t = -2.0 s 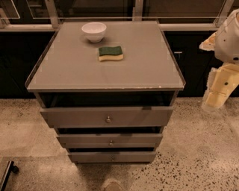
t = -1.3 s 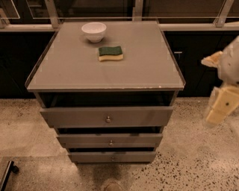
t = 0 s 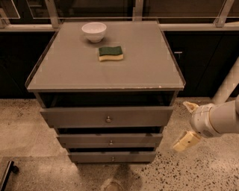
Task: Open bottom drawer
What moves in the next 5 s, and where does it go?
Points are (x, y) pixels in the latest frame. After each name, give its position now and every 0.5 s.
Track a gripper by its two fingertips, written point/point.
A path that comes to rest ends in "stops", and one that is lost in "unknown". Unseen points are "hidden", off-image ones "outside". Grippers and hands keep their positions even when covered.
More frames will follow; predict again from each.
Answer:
robot gripper with yellow fingers: (184, 103)/(176, 148) (181, 108)/(167, 149) (178, 113)/(159, 150) (173, 118)/(154, 147) (165, 123)/(155, 138) (161, 128)/(158, 133) (158, 135)/(158, 137) (146, 149)/(146, 151) (141, 157)/(141, 158) (139, 160)/(138, 162) (137, 164)/(137, 166)

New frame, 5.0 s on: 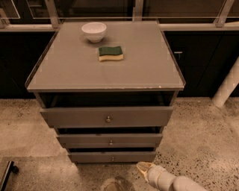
robot gripper with yellow fingers: (137, 164)/(137, 166) (138, 165)/(138, 167) (137, 166)/(137, 168) (138, 163)/(138, 164) (139, 160)/(138, 161) (139, 157)/(138, 159) (139, 154)/(139, 156) (139, 150)/(139, 151) (139, 148)/(139, 149) stops

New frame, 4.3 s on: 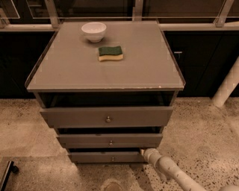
grey drawer with metal knob: (112, 156) (112, 156) (112, 156) (112, 156) (112, 157) (112, 159) (112, 161) (112, 163) (112, 165) (112, 167) (112, 168)
robot gripper with yellow fingers: (139, 147)/(139, 148) (139, 147)/(138, 149) (138, 148)/(138, 149) (138, 148)/(138, 150) (138, 150)/(138, 151) (140, 152)/(140, 154) (141, 156)/(140, 157) (141, 159)/(141, 161) (142, 164)/(141, 165) (142, 168)/(142, 169) (143, 171)/(143, 172)

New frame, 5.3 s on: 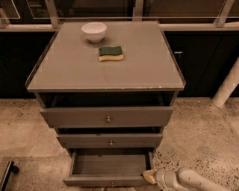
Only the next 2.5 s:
robot gripper with yellow fingers: (143, 173)/(143, 175) (148, 166)/(147, 167) (150, 161)/(150, 162) (151, 159)/(150, 160) (158, 156)/(146, 166) (165, 153)/(142, 172)

